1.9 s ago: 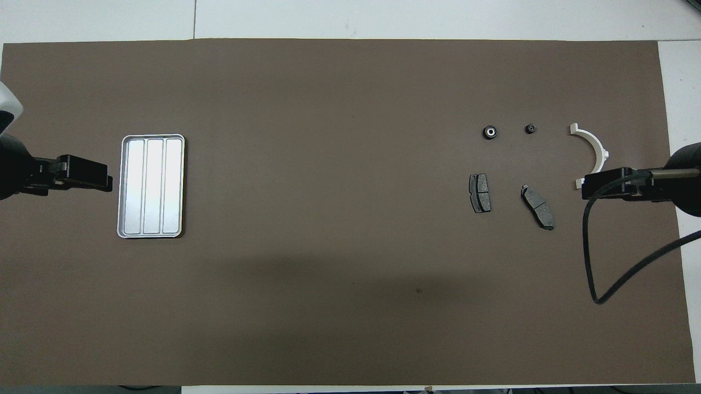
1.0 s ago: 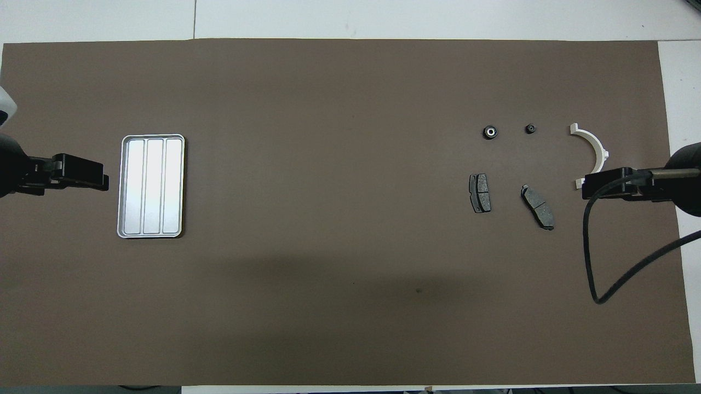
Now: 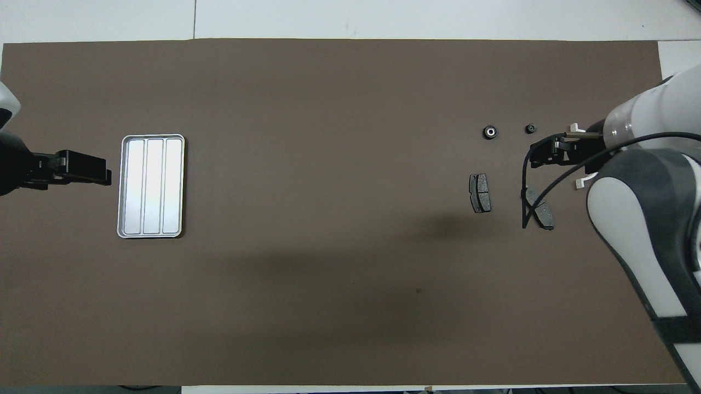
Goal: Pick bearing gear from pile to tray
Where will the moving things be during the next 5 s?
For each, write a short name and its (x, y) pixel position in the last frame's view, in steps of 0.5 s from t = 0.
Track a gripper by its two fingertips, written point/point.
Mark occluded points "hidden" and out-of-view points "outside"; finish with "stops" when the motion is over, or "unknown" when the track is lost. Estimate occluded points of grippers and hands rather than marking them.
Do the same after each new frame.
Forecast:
robot's left gripper: (105, 175)/(44, 180) (112, 184)/(52, 189) (119, 181)/(61, 186) (123, 184)/(66, 188) (124, 184)/(68, 189) (126, 185)/(70, 190) (126, 184)/(70, 188) (126, 183)/(70, 187) (106, 175)/(50, 182) (91, 176)/(35, 182) (94, 179)/(38, 184)
robot's right gripper: (578, 165)/(529, 160) (539, 153)/(499, 145) (518, 144)/(482, 133) (502, 139)/(467, 128) (508, 137)/(474, 127) (501, 139)/(479, 132) (498, 139)/(484, 135) (489, 143)/(472, 139) (372, 177)/(359, 166) (341, 195)/(330, 184) (334, 193)/(324, 183)

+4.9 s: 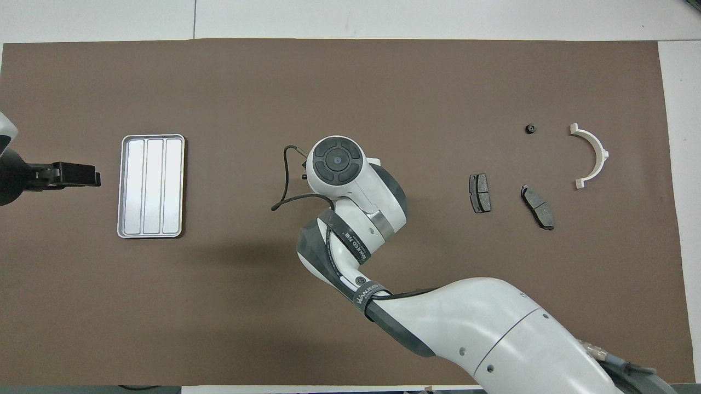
larger black bearing gear: hidden hidden (330, 188) (330, 188) hidden hidden hidden hidden hidden hidden (132, 179)
robot's left gripper: (93, 178)/(37, 183) (98, 179)/(43, 184) (148, 173)/(95, 185) (289, 170)/(245, 185) (338, 175)/(302, 189) (357, 192)/(320, 204) (345, 185)/(309, 197) (343, 185)/(308, 196) (334, 186)/(320, 191) (245, 141)/(229, 144) (123, 179)/(106, 178)
robot's right gripper: (334, 193)/(324, 183) (335, 195)/(323, 182) (392, 169)/(360, 141) (537, 125)/(493, 116) (559, 127)/(519, 121) (556, 132)/(519, 121) (550, 131)/(517, 121) (537, 128)/(522, 123) (533, 128)/(524, 124) (548, 130)/(538, 127) (484, 144)/(472, 139)

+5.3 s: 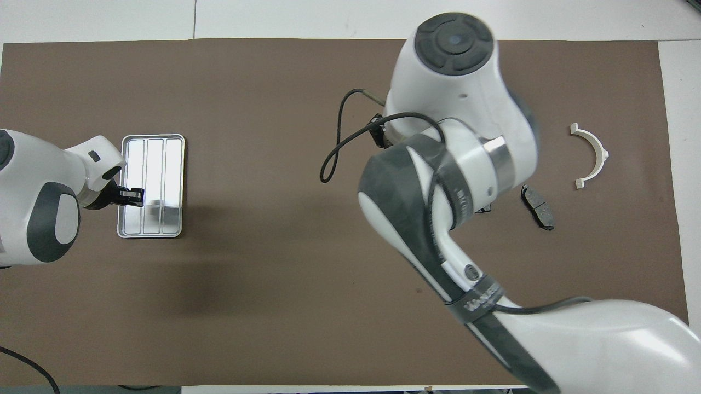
larger black bearing gear: (139, 202) (151, 219) (149, 217) (149, 217) (149, 217) hidden hidden (149, 217) (149, 217) (149, 217) hidden
robot's left gripper: (138, 200)/(122, 200) (153, 218)/(139, 217) (154, 210)/(120, 208) (169, 157)/(123, 162) (197, 155)/(153, 164) (298, 172)/(258, 183) (335, 174)/(299, 185) (335, 182)/(299, 192) (336, 187)/(309, 195) (326, 188)/(317, 191) (237, 145)/(226, 147)
robot's right gripper: (401, 166)/(391, 158) (344, 190)/(337, 182) (330, 191)/(324, 183) (331, 192)/(322, 181) (372, 176)/(347, 146) (467, 130)/(429, 106) (525, 121)/(483, 107) (552, 119)/(508, 116) (625, 145)/(569, 146) (631, 178)/(570, 182) (628, 185)/(567, 186)

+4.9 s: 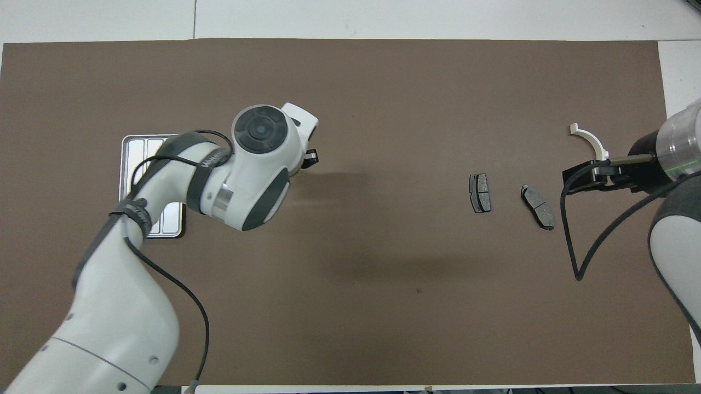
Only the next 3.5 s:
smaller black bearing gear: hidden (143, 155) (151, 172) stops
robot's left gripper: (286, 163)/(276, 166) (140, 154)/(129, 155) (151, 175)/(141, 175) (155, 179)/(145, 179) (162, 169)/(129, 170) (79, 118)/(23, 128) (67, 166)/(2, 179) (74, 176)/(11, 184)

